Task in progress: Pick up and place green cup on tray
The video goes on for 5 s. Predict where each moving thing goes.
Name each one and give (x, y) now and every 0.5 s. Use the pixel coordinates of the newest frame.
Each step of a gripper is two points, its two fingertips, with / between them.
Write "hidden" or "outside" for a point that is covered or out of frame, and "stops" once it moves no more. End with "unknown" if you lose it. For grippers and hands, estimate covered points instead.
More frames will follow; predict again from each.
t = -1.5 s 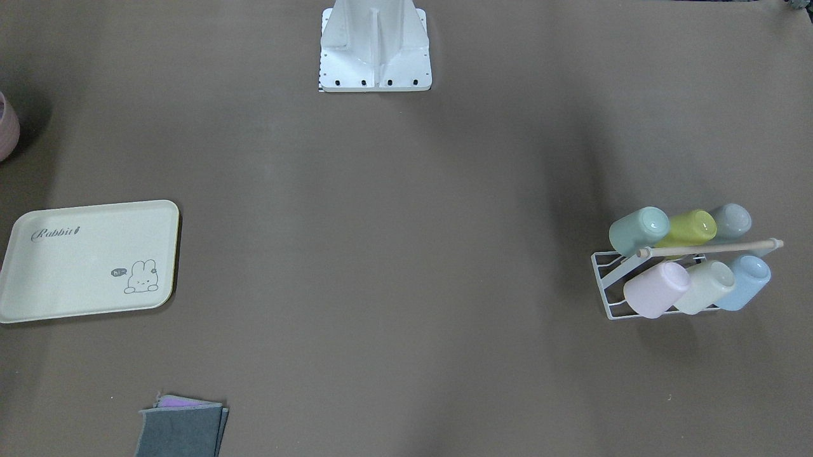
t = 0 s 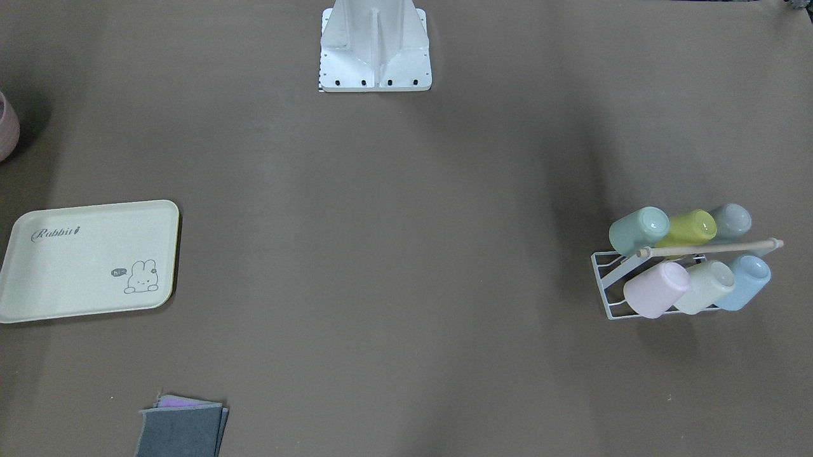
robot's left gripper: outside outside outside outside outside (795, 152)/(736, 124) (748, 152)/(699, 120) (730, 160)/(710, 131) (659, 162)/(665, 138) (634, 169)/(656, 149) (615, 193)/(644, 173)
robot's right gripper: outside outside outside outside outside (13, 247)/outside (17, 255)/outside (17, 256)/outside (26, 254)/outside (28, 253)/(1, 252) (21, 253)/(9, 252)

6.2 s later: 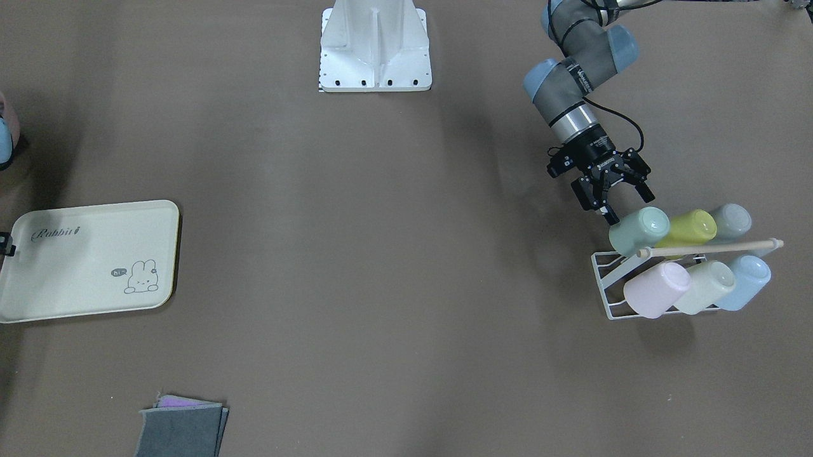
white rabbit tray: (89, 260) (88, 260) (87, 260) (86, 264) (84, 270) (89, 272) (95, 273) (134, 269) (219, 257) (303, 245) (350, 242)
robot's left gripper: (617, 222)/(650, 201) (615, 226)/(649, 204) (611, 232)/(646, 210) (616, 233)/(653, 211) (619, 235)/(656, 213) (617, 238)/(654, 215) (616, 241)/(654, 219) stops
robot's right gripper: (20, 252)/(8, 252) (20, 252)/(8, 252) (20, 252)/(9, 251) (18, 252)/(12, 252) (17, 252)/(14, 252) (20, 252)/(17, 252) (13, 249)/(11, 249) (25, 239)/(23, 239) (112, 239)/(109, 239) (218, 225)/(216, 225) (292, 220)/(290, 221)

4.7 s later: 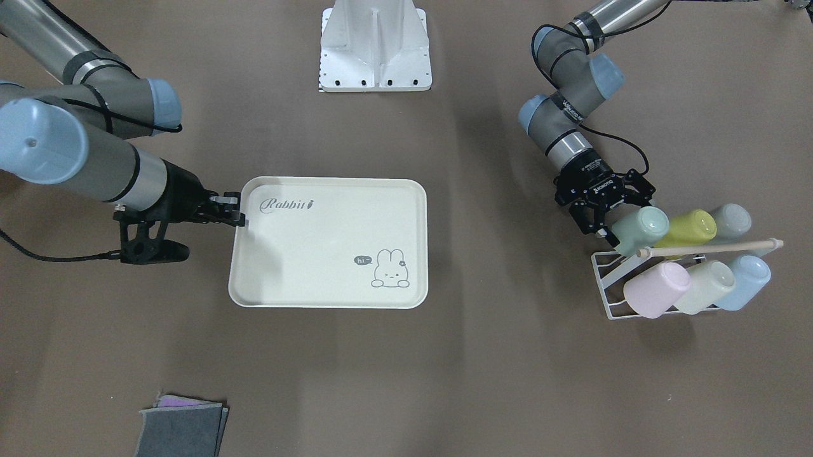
green cup: (639, 231) (643, 229) (647, 226) (650, 223) (668, 201) (675, 182) (661, 174) (620, 173) (541, 183) (497, 194) (461, 205)
white rabbit tray: (329, 241) (359, 242) (389, 243) (419, 244) stops
robot's left gripper: (620, 244)/(658, 220) (621, 244)/(658, 222) (628, 243)/(657, 226) (642, 233)/(671, 215) (650, 218)/(680, 202) (675, 180)/(705, 168) (681, 157)/(692, 163) (623, 172)/(605, 184) (538, 195)/(508, 190) (460, 209)/(433, 190) (421, 217)/(399, 191)
robot's right gripper: (244, 221)/(242, 222) (309, 220)/(306, 221) (338, 226)/(335, 226) (341, 226)/(338, 226) (343, 222)/(341, 222) (352, 219)/(332, 222) (315, 235)/(274, 238) (220, 233)/(181, 239) (116, 215)/(79, 226) (34, 220)/outside outside

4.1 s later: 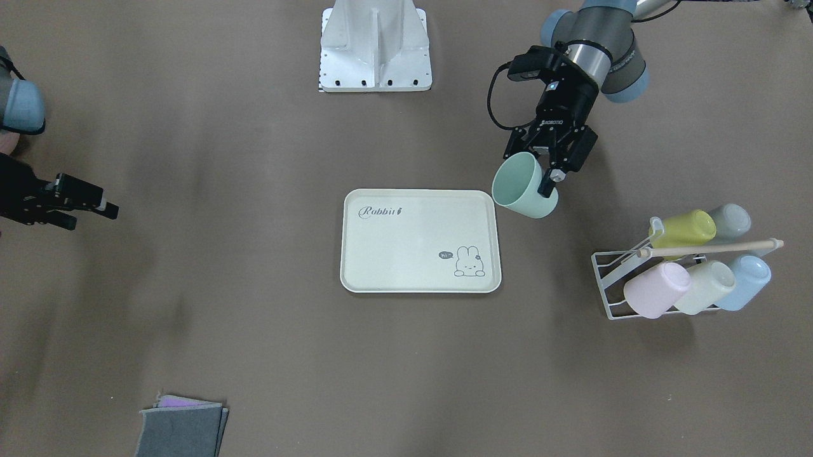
green cup: (525, 185) (489, 196) (453, 207) (417, 218) (415, 224) (413, 230) (413, 231) (415, 230) (419, 226) stops
robot's left gripper: (520, 198)/(489, 189) (446, 212)/(420, 190) (421, 219)/(399, 193) (427, 235)/(405, 209) (429, 244)/(408, 220) (425, 247)/(403, 223) (424, 247)/(403, 224) (422, 247)/(401, 223) (427, 247)/(399, 215) (421, 231)/(391, 196) (440, 243)/(397, 208)
robot's right gripper: (97, 215)/(59, 226) (17, 224)/outside outside outside outside stops

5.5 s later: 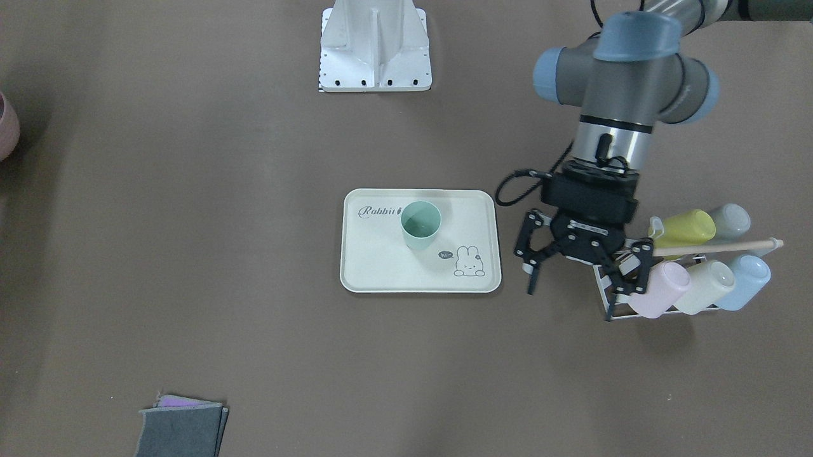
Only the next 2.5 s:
robot's left gripper: (601, 314)/(533, 290) outside/(755, 310) outside outside outside outside

